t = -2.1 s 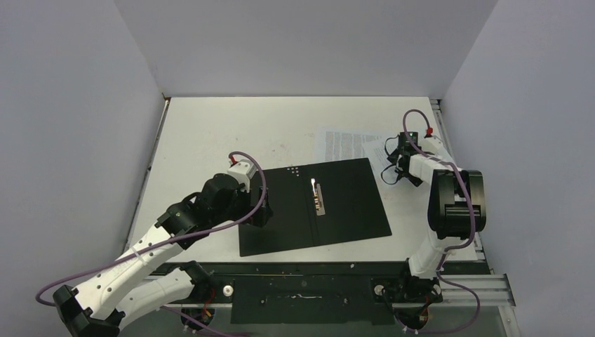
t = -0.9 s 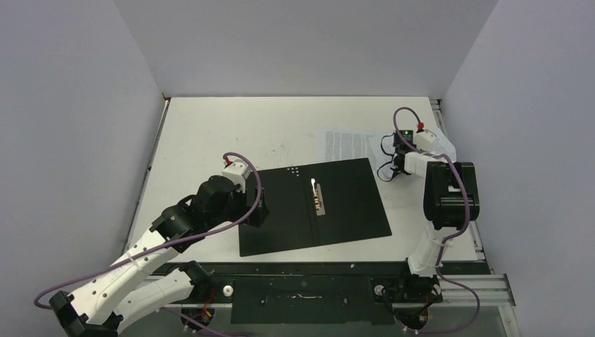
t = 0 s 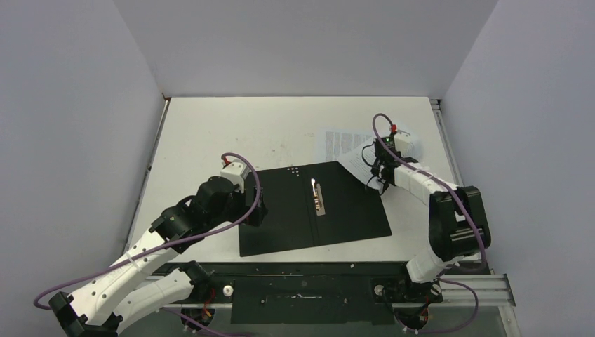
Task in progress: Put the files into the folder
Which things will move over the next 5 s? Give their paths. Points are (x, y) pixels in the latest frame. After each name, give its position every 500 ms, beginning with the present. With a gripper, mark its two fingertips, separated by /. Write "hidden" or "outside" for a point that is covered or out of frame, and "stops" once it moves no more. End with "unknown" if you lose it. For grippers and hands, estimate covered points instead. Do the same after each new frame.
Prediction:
white sheet with loosely spaced text: (380, 160) (354, 161) (333, 164) (324, 174) (315, 184) (306, 194) (294, 200) (283, 206) (281, 211) (290, 211) (294, 203)
robot's left gripper: (239, 203)/(267, 210) (239, 204)/(267, 209) (252, 204)/(277, 204) (271, 192)/(290, 189) (286, 191)/(295, 187) (291, 190)/(291, 190) (287, 197)/(287, 197) (277, 211)/(277, 212) (265, 218)/(265, 219) stops
robot's right gripper: (381, 171)/(382, 172) (363, 172)/(365, 172) (345, 186)/(347, 185) (332, 200)/(333, 200) (326, 206)/(328, 205) (326, 206)/(334, 200) (323, 200)/(344, 186) (313, 207)/(322, 190) (317, 225)/(311, 204) (336, 243)/(318, 214) (328, 233)/(321, 218)

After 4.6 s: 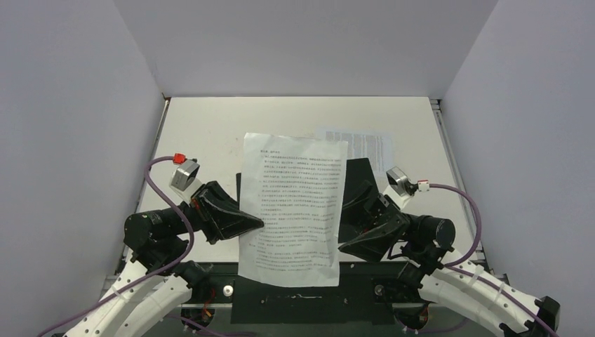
white sheet with loosely spaced text: (292, 210) (295, 201) (299, 191) (302, 182) (323, 181) (344, 181) (353, 186) (352, 195) (351, 203) (351, 196) (347, 195)
robot's left gripper: (264, 218)/(264, 219) (269, 214)/(269, 215) (269, 207)/(269, 207) (266, 195)/(272, 205) (259, 198)/(277, 198) (264, 206)/(283, 204) (268, 211)/(287, 209) stops
robot's right gripper: (339, 244)/(322, 216) (325, 229)/(321, 217) (315, 217)/(315, 214) (315, 200)/(315, 199) (321, 190)/(322, 189) (348, 177)/(350, 177) (348, 189)/(349, 190) (350, 190)/(351, 191) (360, 205)/(362, 206) (361, 198)/(362, 198) (355, 196)/(357, 196)

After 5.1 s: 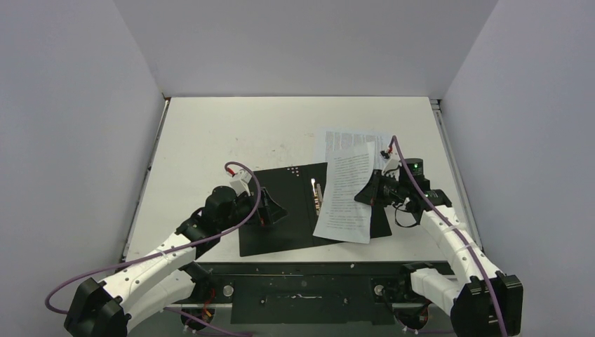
robot's left gripper: (269, 213)/(288, 212) (269, 213)/(288, 212) (268, 214)/(287, 213) (269, 215)/(288, 215) (269, 216)/(288, 216) (269, 216)/(288, 216) (267, 216)/(287, 215) (277, 185)/(299, 182) (298, 159)/(319, 154) (306, 145)/(325, 140) (311, 147)/(330, 142)
robot's right gripper: (355, 197)/(357, 198) (352, 201)/(353, 201) (349, 192)/(351, 191) (350, 192)/(353, 192) (350, 192)/(361, 190) (359, 190)/(376, 189) (370, 173)/(393, 176) (375, 150)/(401, 158) (382, 152)/(405, 164) (381, 149)/(401, 161) (373, 139)/(391, 152)

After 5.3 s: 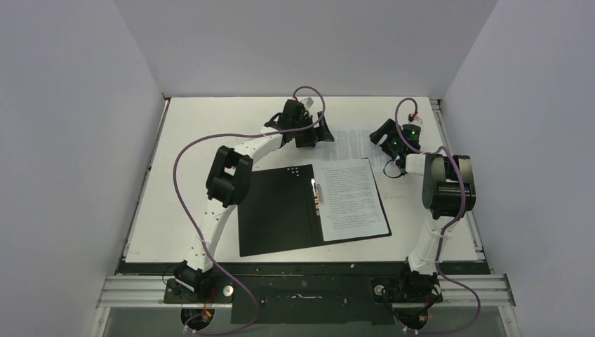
white sheet with dense paragraphs: (351, 154) (351, 152) (349, 151) (353, 140) (367, 117) (363, 116) (346, 153) (330, 190) (313, 211) (304, 215) (300, 211)
robot's left gripper: (315, 145)/(333, 140) (320, 144)/(333, 140) (319, 144)/(334, 139) (308, 146)/(326, 141) (301, 135)/(321, 132) (293, 128)/(315, 126) (275, 139)/(299, 139) (263, 158)/(287, 164) (276, 183)/(290, 195) (284, 194)/(290, 203) (287, 204)/(287, 205)
robot's right gripper: (371, 136)/(386, 147) (370, 140)/(374, 144) (370, 143)/(371, 144) (375, 133)/(376, 134) (390, 114)/(391, 114) (386, 112)/(387, 112) (367, 139)/(369, 139) (344, 171)/(345, 170) (325, 188)/(326, 187) (316, 191)/(316, 189) (314, 189)/(320, 178)

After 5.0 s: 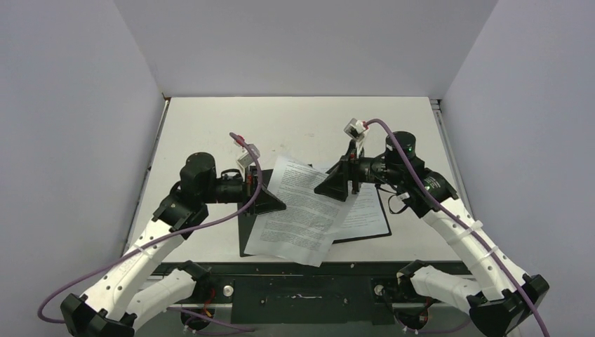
white sheet with dense paragraphs: (299, 210) (294, 199) (293, 194) (294, 194) (307, 188) (318, 177) (336, 183) (347, 185) (352, 187) (352, 191) (351, 197)
robot's left gripper: (286, 204)/(286, 205) (280, 200)/(280, 201) (278, 196)/(278, 197) (277, 197)/(277, 198) (280, 193)/(280, 194) (279, 183)/(284, 195) (269, 193)/(285, 194) (273, 212)/(293, 210) (274, 214)/(294, 211) stops
robot's right gripper: (315, 189)/(322, 176) (331, 182)/(347, 166) (327, 188)/(337, 173) (330, 195)/(328, 181) (327, 193)/(326, 190) (330, 183)/(331, 182) (346, 175)/(348, 174) (347, 180)/(348, 180) (354, 172)/(355, 172) (355, 176)/(356, 176) (362, 186)/(363, 186)

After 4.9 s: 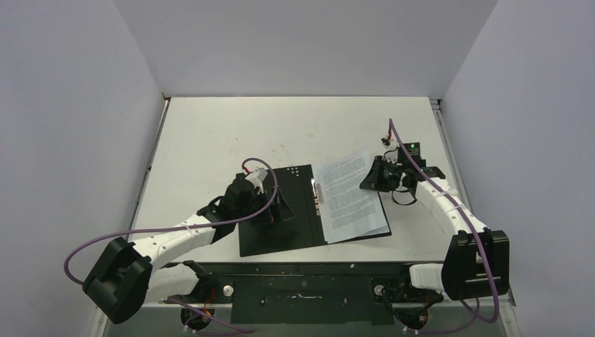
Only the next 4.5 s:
robot's left gripper: (275, 217)/(295, 214) (275, 217)/(295, 214) (276, 216)/(295, 214) (276, 217)/(296, 214) (276, 215)/(295, 213) (269, 218)/(290, 215) (260, 215)/(284, 213) (254, 221)/(280, 220) stops
robot's right gripper: (361, 186)/(362, 186) (362, 189)/(364, 189) (360, 187)/(364, 188) (358, 191)/(370, 193) (364, 186)/(385, 190) (345, 172)/(365, 174) (320, 190)/(333, 189) (317, 193)/(324, 192) (317, 192)/(322, 191) (317, 195)/(320, 195)

